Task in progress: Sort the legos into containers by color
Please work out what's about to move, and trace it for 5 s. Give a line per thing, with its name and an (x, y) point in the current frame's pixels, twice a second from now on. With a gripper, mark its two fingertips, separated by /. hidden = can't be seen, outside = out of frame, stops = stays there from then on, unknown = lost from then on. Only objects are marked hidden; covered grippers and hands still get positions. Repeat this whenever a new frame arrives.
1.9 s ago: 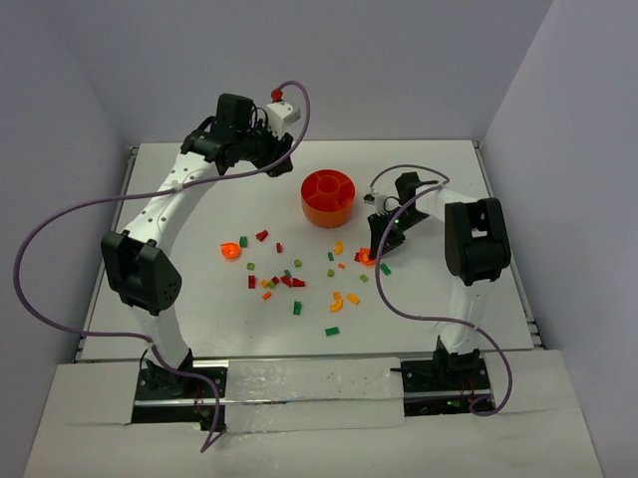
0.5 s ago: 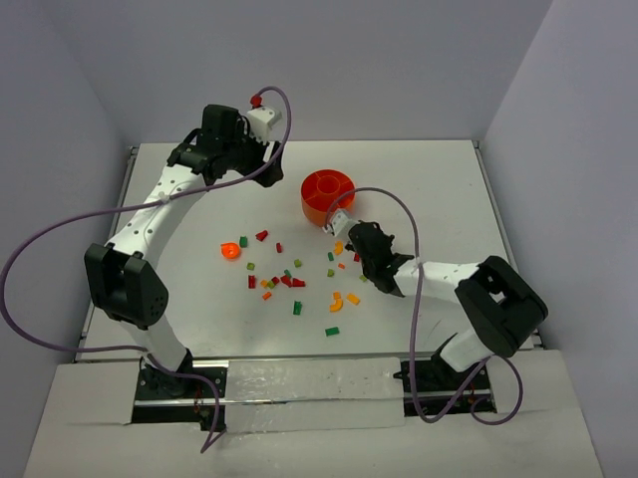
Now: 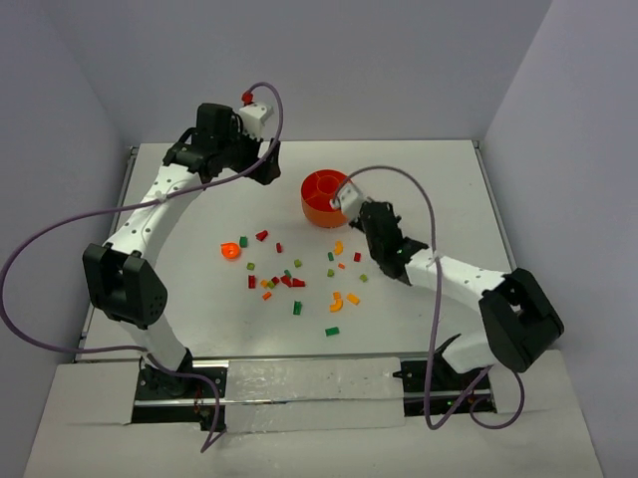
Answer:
robot's left gripper: (253, 159)/(279, 172) (248, 155)/(274, 167) (242, 153)/(269, 164) (238, 153)/(265, 163) (237, 148)/(264, 158) (230, 149)/(257, 155) (226, 169)/(250, 174) (226, 205)/(248, 213) (227, 211)/(249, 219) (226, 209)/(248, 219) (226, 214)/(248, 224)
robot's right gripper: (382, 208)/(382, 208) (355, 161)/(355, 161) (342, 167)/(342, 167) (336, 174)/(336, 174) (329, 181)/(339, 172) (358, 191)/(366, 186) (348, 251)/(355, 245) (339, 263)/(345, 256) (339, 267)/(346, 259) (334, 267)/(341, 258) (337, 267)/(341, 261)

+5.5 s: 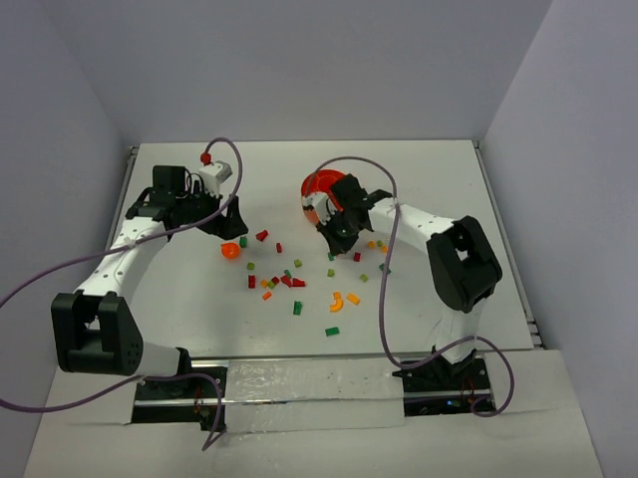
small orange rectangular lego brick: (266, 296) (266, 296) (266, 296) (266, 296) (266, 296) (266, 296) (266, 296) (266, 296) hidden hidden (175, 335)
robot's left gripper: (226, 219)/(247, 229) (221, 242)/(242, 256) (225, 251)/(245, 268) (229, 256)/(248, 273) (233, 265)/(247, 280) (253, 288)/(261, 300) (263, 295)/(269, 304) (270, 287)/(274, 293) (268, 287)/(274, 297) (265, 292)/(269, 299) (270, 288)/(270, 288)
robot's right gripper: (333, 252)/(333, 252) (320, 159)/(321, 159) (322, 171)/(322, 171) (323, 183)/(325, 182) (319, 190)/(330, 183) (318, 179)/(333, 170) (330, 164)/(348, 157) (338, 166)/(356, 159) (340, 170)/(358, 163) (340, 171)/(358, 164) (339, 176)/(362, 167)

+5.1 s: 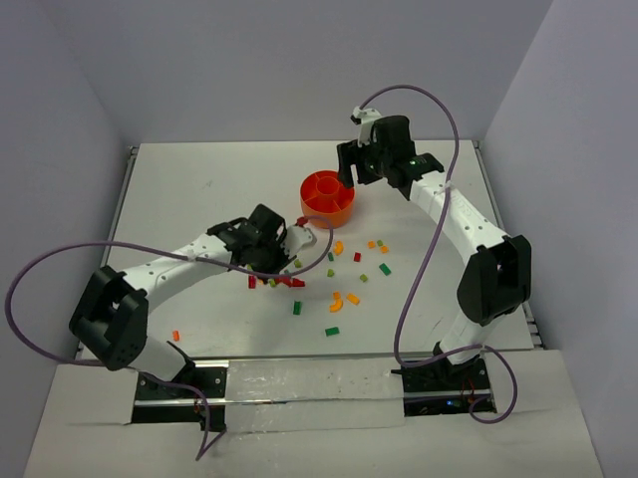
robot's left gripper: (276, 276)/(276, 276) (193, 269)/(202, 284) (164, 315)/(171, 332) (150, 304)/(158, 320) (158, 319)/(163, 330) (164, 315)/(166, 335) (173, 315)/(174, 327) (173, 324)/(173, 337) (166, 329)/(166, 348) (177, 326)/(175, 346) (205, 319)/(201, 337)
robot's right gripper: (339, 177)/(363, 168) (341, 177)/(366, 168) (341, 180)/(366, 171) (343, 195)/(367, 185) (349, 196)/(373, 189) (349, 199)/(373, 192) (349, 200)/(373, 193) (351, 199)/(375, 193) (351, 200)/(374, 194) stops

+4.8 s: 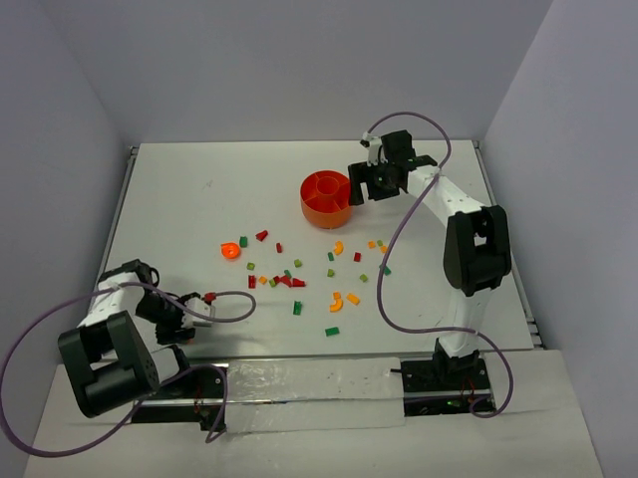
small orange rectangular lego brick: (186, 340) (187, 337) (187, 337) (187, 337) hidden hidden hidden (196, 319) (256, 231) (303, 161) hidden
robot's left gripper: (192, 322)/(189, 342) (207, 309)/(204, 325) (197, 309)/(193, 331) (197, 316)/(188, 334) (197, 325)/(191, 342) (188, 329)/(185, 342) (187, 331)/(185, 336) (190, 317)/(189, 320) (251, 225)/(251, 227) (312, 159)/(313, 161) (331, 170)/(332, 172)
robot's right gripper: (350, 203)/(374, 197) (352, 204)/(376, 199) (352, 204)/(376, 199) (352, 205)/(376, 199) (353, 205)/(376, 199) (353, 205)/(377, 199) (352, 205)/(376, 199) (352, 205)/(376, 199) (351, 199)/(377, 194) (357, 189)/(384, 184) (366, 183)/(393, 180)

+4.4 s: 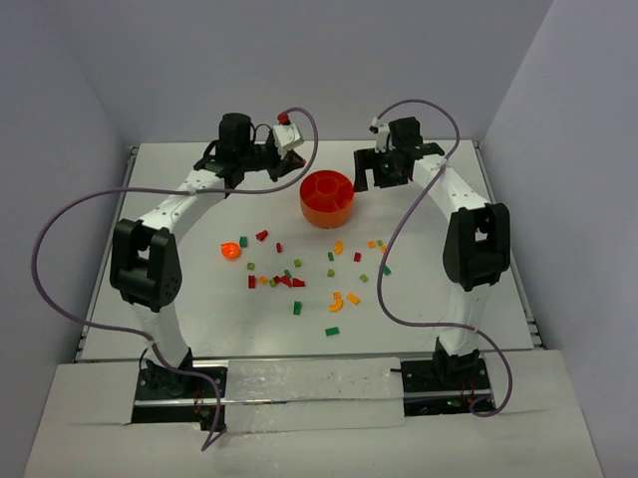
round orange lego piece: (230, 250) (230, 250) (230, 250) (230, 250) (230, 250) (230, 250) (230, 250) (230, 250) (228, 226) (225, 194) (287, 170)
robot's left gripper: (303, 162)/(304, 164) (330, 169)/(331, 171) (332, 173)/(333, 175) (330, 179)/(333, 183) (310, 163)/(315, 169) (218, 212)/(226, 212) (216, 238)/(222, 235) (220, 247)/(225, 243) (226, 245)/(228, 243) (216, 203)/(216, 203) (294, 156)/(294, 156)
robot's right gripper: (355, 190)/(382, 185) (366, 184)/(393, 181) (366, 183)/(393, 180) (367, 183)/(393, 181) (367, 178)/(395, 175) (365, 185)/(392, 182) (365, 192)/(391, 188) (366, 193)/(393, 188) (364, 194)/(392, 189) (365, 195)/(392, 189) (370, 198)/(397, 193)

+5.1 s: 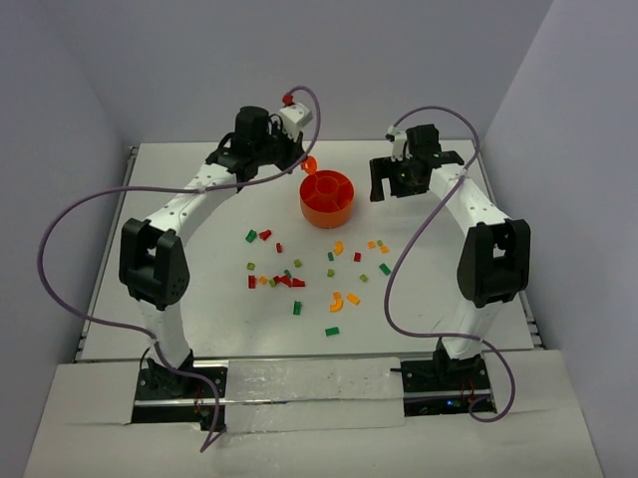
round orange lego piece: (308, 164) (318, 179) hidden hidden hidden hidden hidden hidden hidden hidden hidden
robot's left gripper: (306, 156)/(306, 156) (319, 170)/(319, 170) (323, 171)/(327, 176) (322, 158)/(333, 168) (261, 160)/(276, 165) (254, 179)/(270, 183) (255, 179)/(270, 184) (252, 197)/(266, 201) (246, 202)/(260, 206) (244, 206)/(258, 209) (238, 214)/(251, 217)
robot's right gripper: (372, 199)/(400, 194) (378, 200)/(406, 196) (379, 204)/(407, 200) (385, 216)/(407, 212) (377, 237)/(391, 232) (377, 249)/(391, 244) (382, 251)/(386, 249) (366, 195)/(370, 194) (350, 195)/(354, 194) (341, 195)/(349, 192) (337, 197)/(350, 192)

